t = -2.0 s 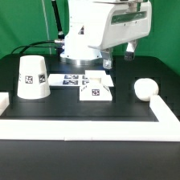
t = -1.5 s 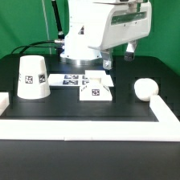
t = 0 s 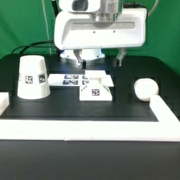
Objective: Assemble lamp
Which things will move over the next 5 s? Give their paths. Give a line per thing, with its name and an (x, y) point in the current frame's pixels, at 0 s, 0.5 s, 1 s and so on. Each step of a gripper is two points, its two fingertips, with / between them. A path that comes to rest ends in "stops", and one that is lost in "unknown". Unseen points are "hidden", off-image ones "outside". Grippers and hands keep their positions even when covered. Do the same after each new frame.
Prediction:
white lamp base: (96, 87) (96, 87) (96, 87) (96, 87) (96, 87) (96, 87) (96, 87) (100, 90) (106, 96) (114, 103) (122, 109)
gripper: (84, 68)/(113, 66) (81, 70)/(110, 69) (81, 70)/(109, 69) (81, 71)/(108, 71) (81, 77)/(107, 76) (85, 79)/(105, 78) (85, 79)/(105, 78) (88, 81)/(109, 81) (93, 87)/(115, 86) (102, 93)/(125, 92) (110, 101)/(135, 99)

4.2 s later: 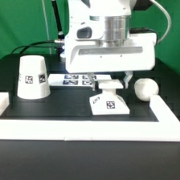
white lamp base: (109, 99) (117, 105) (131, 115) (141, 116) stops
gripper: (97, 89)/(119, 88) (105, 96)/(129, 94) (116, 104)/(142, 103) (128, 106)/(154, 104) (130, 105)/(157, 104) (124, 91)/(155, 89) (119, 75)/(147, 73) (131, 73)/(158, 71) (131, 75)/(157, 73) (134, 80)/(161, 78) (132, 78)/(158, 77)

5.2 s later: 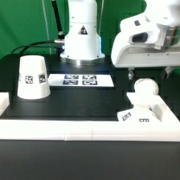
white lamp bulb: (146, 89) (146, 89) (146, 89) (146, 89) (145, 89) (144, 88) (143, 85) (138, 67) (134, 60) (133, 61) (130, 58)
gripper: (135, 79)/(161, 77) (135, 82)/(161, 81) (136, 85)/(161, 83) (133, 88)/(158, 87) (130, 91)/(156, 90) (132, 91)/(153, 90) (130, 87)/(151, 86) (124, 68)/(146, 66) (121, 65)/(144, 63) (122, 67)/(146, 65) (117, 56)/(141, 55)

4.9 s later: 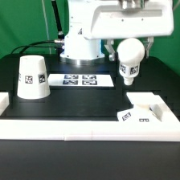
white lamp bulb: (130, 59) (131, 57) (135, 54) (138, 55) (145, 55) (146, 57) (146, 60) (145, 64) (145, 70) (145, 73) (145, 74)
gripper: (117, 59)/(141, 58) (116, 58)/(140, 57) (121, 54)/(145, 53) (123, 55)/(148, 54) (132, 54)/(157, 53) (131, 55)/(156, 55) (130, 60)/(155, 60) (130, 63)/(155, 63) (131, 68)/(155, 68) (132, 71)/(156, 71) (130, 72)/(154, 72)

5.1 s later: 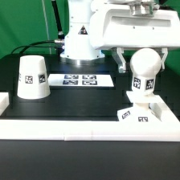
gripper: (128, 72)/(155, 71) (127, 69)/(156, 68) (129, 64)/(158, 64) (130, 68)/(158, 65) (130, 70)/(158, 66) (133, 67)/(162, 63) (135, 67)/(159, 64) (133, 67)/(161, 64) (130, 65)/(161, 65) (133, 65)/(160, 67) (138, 65)/(159, 68)

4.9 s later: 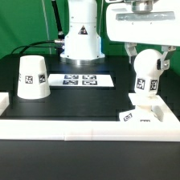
gripper: (137, 65)/(160, 68) (136, 65)/(161, 69) (132, 67)/(167, 68) (130, 68)/(167, 66) (134, 71)/(164, 66) (138, 73)/(158, 67) (143, 75)/(152, 69) (144, 75)/(150, 70) (140, 75)/(152, 70) (134, 74)/(158, 72) (130, 72)/(160, 73)

